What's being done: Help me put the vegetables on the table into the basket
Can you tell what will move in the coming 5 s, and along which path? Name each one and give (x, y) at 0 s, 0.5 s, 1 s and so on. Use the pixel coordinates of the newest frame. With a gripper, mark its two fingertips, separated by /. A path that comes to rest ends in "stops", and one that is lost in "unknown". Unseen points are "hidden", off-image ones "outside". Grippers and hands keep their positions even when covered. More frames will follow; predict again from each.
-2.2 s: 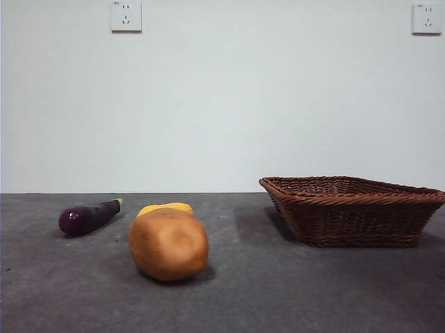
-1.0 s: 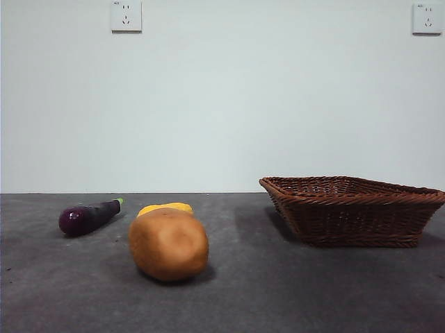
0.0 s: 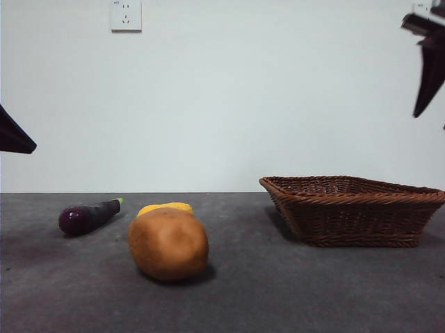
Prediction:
brown wicker basket: (352, 210) (352, 210) (351, 210) (350, 191) (363, 97) (379, 79) (389, 77) (369, 94) (311, 109) (304, 109) (352, 121)
yellow corn cob: (165, 215) (165, 215) (165, 215) (165, 215) (165, 215) (165, 215) (169, 200) (177, 132) (190, 80) (230, 112) (285, 140)
left gripper: (32, 152)/(36, 146) (39, 154)/(44, 147) (37, 158)/(42, 151) (47, 150)/(56, 142) (112, 137)/(149, 121) (133, 193)/(184, 183) (145, 205)/(188, 202) (156, 130)/(189, 130) (167, 81)/(203, 76) (168, 102)/(210, 84) (127, 98)/(187, 61)
right gripper: (415, 117)/(444, 129) (369, 166)/(426, 184) (376, 194)/(410, 196) (383, 171)/(390, 173) (400, 66)/(408, 68) (426, 44)/(433, 46) (437, 37)/(444, 40) outside (338, 74)/(345, 76) (332, 75)/(339, 76) (375, 89)/(382, 89)

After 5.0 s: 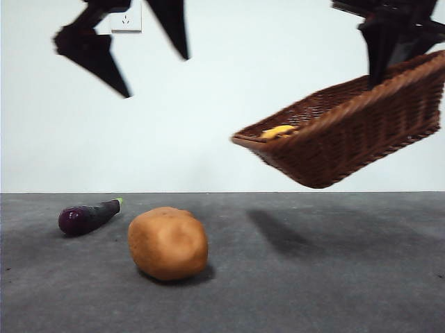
brown wicker basket: (350, 121) (387, 128) (385, 128) (377, 124) (377, 125) (327, 111) (270, 96) (290, 108) (330, 117) stops
yellow corn cob: (282, 139) (328, 145) (325, 143) (317, 137) (318, 138) hidden hidden hidden (264, 137) stops
brown potato: (168, 244) (168, 244) (168, 244) (169, 245) (170, 178) (198, 117) (231, 76) (244, 110) (291, 123) (293, 122) (295, 123)
left gripper: (129, 96)/(188, 59) (104, 145)/(184, 116) (114, 205)/(210, 178) (127, 255)/(213, 236) (140, 190)/(205, 178) (169, 129)/(233, 118) (197, 84)/(266, 73) (158, 86)/(235, 79) (59, 144)/(123, 141) (54, 213)/(111, 214) (65, 215)/(107, 218)
right gripper: (373, 89)/(380, 89) (419, 99)/(426, 99) (418, 97)/(425, 99) (409, 95)/(416, 97) (411, 96)/(418, 97) (362, 82)/(369, 83) (306, 66)/(312, 68) (318, 75)/(325, 77) (355, 87)/(362, 87) stops

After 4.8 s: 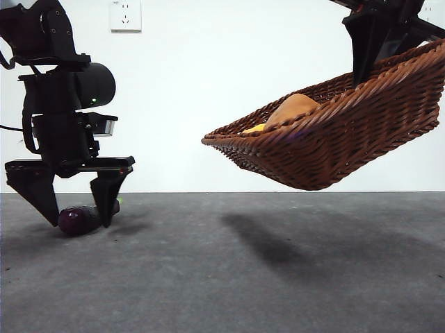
brown wicker basket: (333, 117) (334, 117) (315, 115) (270, 107) (282, 117) (332, 146) (335, 210) stops
yellow corn cob: (266, 138) (268, 138) hidden hidden hidden hidden (284, 198) stops
brown potato: (294, 123) (295, 122) (269, 120) (225, 104) (240, 112) (294, 141) (306, 201) stops
purple eggplant: (88, 217) (104, 196) (192, 56) (208, 55) (233, 93) (293, 123) hidden hidden hidden hidden hidden
left gripper: (56, 225)/(106, 227) (81, 195)/(109, 200) (178, 73)/(206, 48) (195, 76)/(228, 50) (186, 87)/(250, 33) outside outside outside outside outside outside
right gripper: (357, 87)/(364, 88) (359, 87)/(366, 87) (338, 82)/(345, 83) (299, 72)/(307, 73) (313, 83)/(321, 85) (363, 117)/(369, 119) (366, 191)/(374, 193) (362, 146)/(421, 169) outside outside outside

